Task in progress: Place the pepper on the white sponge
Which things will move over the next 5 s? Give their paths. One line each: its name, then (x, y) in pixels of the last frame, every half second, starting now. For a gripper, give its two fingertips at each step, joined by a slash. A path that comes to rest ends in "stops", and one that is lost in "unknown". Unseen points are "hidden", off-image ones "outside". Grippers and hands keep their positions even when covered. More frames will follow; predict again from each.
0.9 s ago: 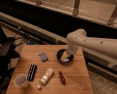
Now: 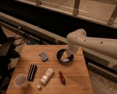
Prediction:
robot's right gripper: (63, 60)/(74, 54) (63, 60)/(74, 54) (63, 60)/(74, 54) (63, 63)/(74, 57) (61, 67)/(72, 60) (60, 69)/(71, 62) (58, 71)/(69, 64) (57, 72)/(68, 65) (56, 74)/(67, 67) (56, 75)/(67, 68) (56, 76)/(67, 69)

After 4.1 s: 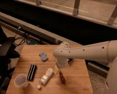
dark red pepper: (62, 77) (62, 77) (63, 77) (63, 77) (63, 77) (63, 76) (63, 76) (64, 76) stops
robot's right gripper: (56, 74)/(67, 67) (56, 75)/(67, 69) (56, 76)/(67, 70) (56, 77)/(67, 71) (57, 78)/(68, 72) (57, 78)/(68, 73) (57, 78)/(68, 73) (59, 77)/(67, 74) (58, 78)/(68, 72) (60, 76)/(66, 73) (59, 75)/(66, 72)

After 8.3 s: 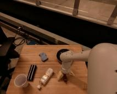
dark red pepper: (65, 77) (66, 76) (67, 76) (65, 74) (63, 71) (59, 66) (56, 63) (53, 61) (49, 58) (46, 56) (43, 54)
robot's right gripper: (59, 80)/(70, 77) (62, 79)/(67, 78) (64, 78)/(66, 77) (63, 75)/(65, 75) (63, 72)/(65, 71) (58, 67)/(60, 67) (52, 64)/(54, 63) (47, 61)/(49, 60) (44, 59)/(46, 58) (43, 57)/(45, 56) (42, 56)/(43, 55)

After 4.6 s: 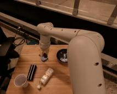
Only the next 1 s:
dark red pepper: (45, 55) (42, 54) (45, 55)
robot's right gripper: (44, 56)/(45, 56) (41, 56)/(43, 55) (43, 56)/(45, 55)

